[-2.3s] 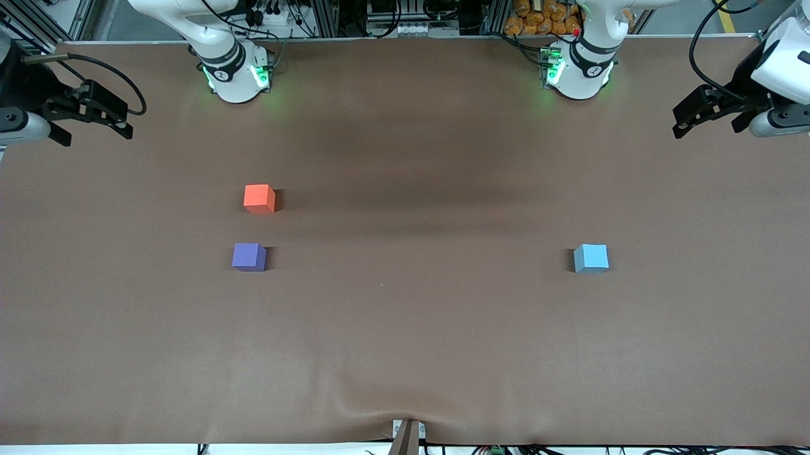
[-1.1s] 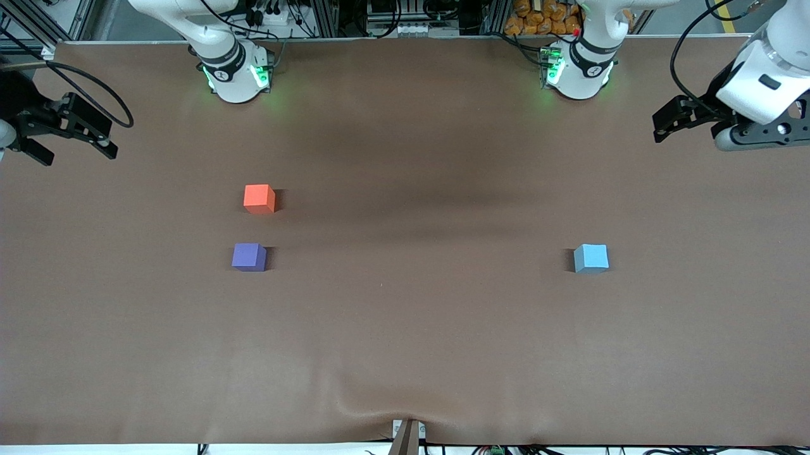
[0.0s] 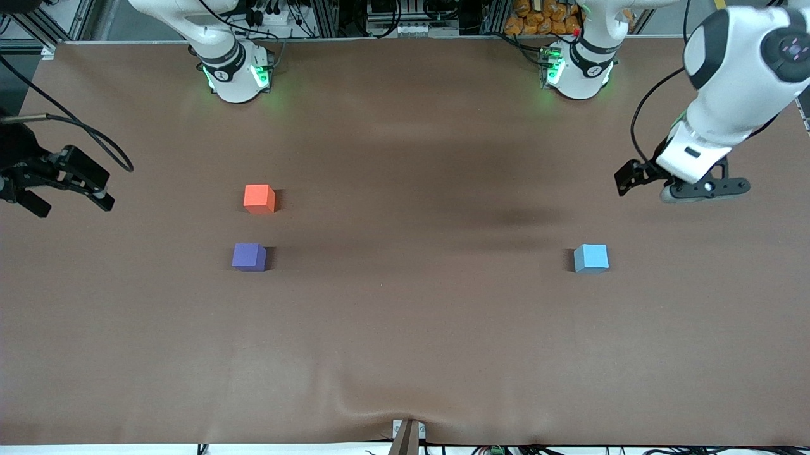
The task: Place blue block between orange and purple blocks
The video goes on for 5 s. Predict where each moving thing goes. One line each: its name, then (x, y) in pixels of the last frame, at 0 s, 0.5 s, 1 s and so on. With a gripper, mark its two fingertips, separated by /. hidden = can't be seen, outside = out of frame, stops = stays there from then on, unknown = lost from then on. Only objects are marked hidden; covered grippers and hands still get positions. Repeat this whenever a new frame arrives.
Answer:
light blue block: (591, 258) (591, 258) (591, 258) (591, 258) (591, 258) (591, 258) (568, 261) (529, 260) hidden hidden (390, 229)
robot's left gripper: (621, 193)/(664, 189) (607, 221)/(645, 217) (599, 241)/(635, 239) (586, 257)/(621, 256) (577, 257)/(610, 256) (582, 257)/(603, 257) (563, 259)/(583, 261) (521, 257)/(542, 261) (447, 251)/(468, 253) (395, 236)/(415, 237) (377, 226)/(399, 225)
robot's right gripper: (51, 213)/(109, 207) (39, 230)/(98, 225) (42, 238)/(100, 234) (42, 238)/(100, 234) (42, 236)/(99, 232) (42, 231)/(99, 228) (40, 231)/(96, 228) (49, 223)/(104, 220) (60, 211)/(115, 207) (70, 198)/(123, 194) (82, 174)/(132, 171)

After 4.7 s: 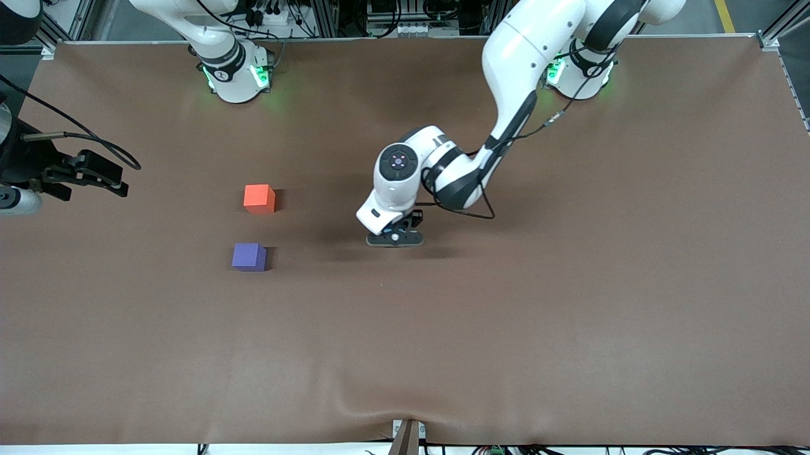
robot's left gripper: (382, 229)/(401, 228) (370, 225)/(401, 223) (405, 232)/(444, 224) (511, 226)/(555, 211) (645, 204)/(694, 191) (681, 196)/(726, 183) (693, 193)/(738, 178) (722, 178)/(773, 168) (736, 155)/(790, 145) (717, 149)/(773, 142) (699, 145)/(754, 141)
robot's right gripper: (73, 196)/(125, 192) (84, 153)/(134, 150) (80, 138)/(130, 137) (107, 138)/(156, 141) (189, 163)/(232, 172) (289, 184)/(327, 196) (331, 218)/(367, 225) (362, 219)/(398, 218) (375, 212)/(409, 209) (376, 216)/(409, 213) (373, 230)/(404, 227)

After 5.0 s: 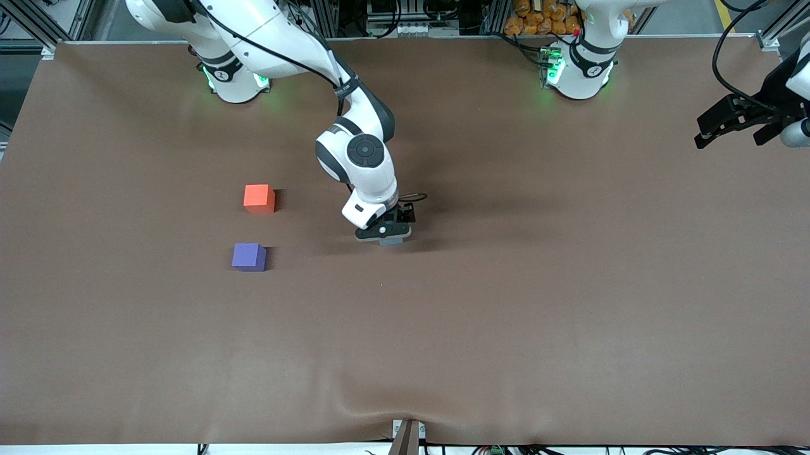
light blue block: (390, 229) (380, 229) (304, 208) (265, 207) (260, 213) (255, 219) (251, 224) stops
robot's left gripper: (699, 145)/(754, 141) (698, 142)/(752, 138) (696, 142)/(749, 138) (679, 141)/(733, 139) (669, 143)/(722, 142) stops
robot's right gripper: (373, 230)/(404, 227) (368, 231)/(389, 229) (280, 200)/(301, 204) (247, 204)/(268, 206) (238, 212)/(258, 214) (241, 218)/(260, 219) (234, 225)/(253, 227) (239, 227)/(257, 228) (241, 227)/(259, 228) (244, 227)/(262, 228) (240, 226)/(266, 227)

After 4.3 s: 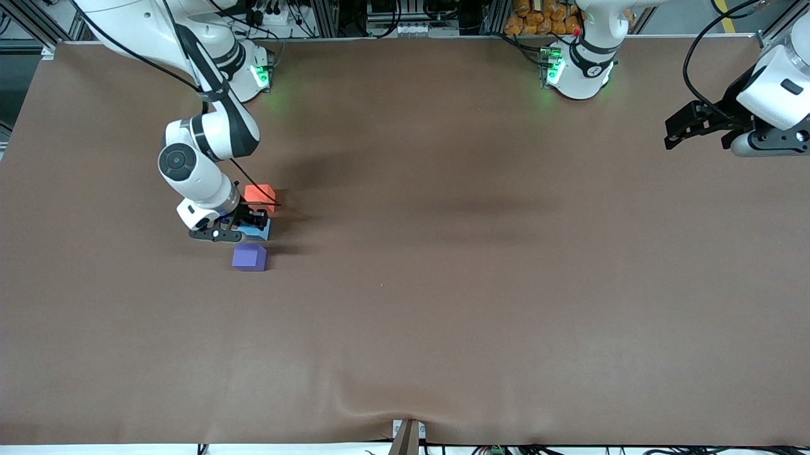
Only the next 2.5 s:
robot's right gripper: (243, 226)/(260, 227) (243, 227)/(263, 228) (226, 218)/(260, 221) (142, 172)/(186, 175) (43, 138)/(93, 138) (59, 114)/(110, 117)

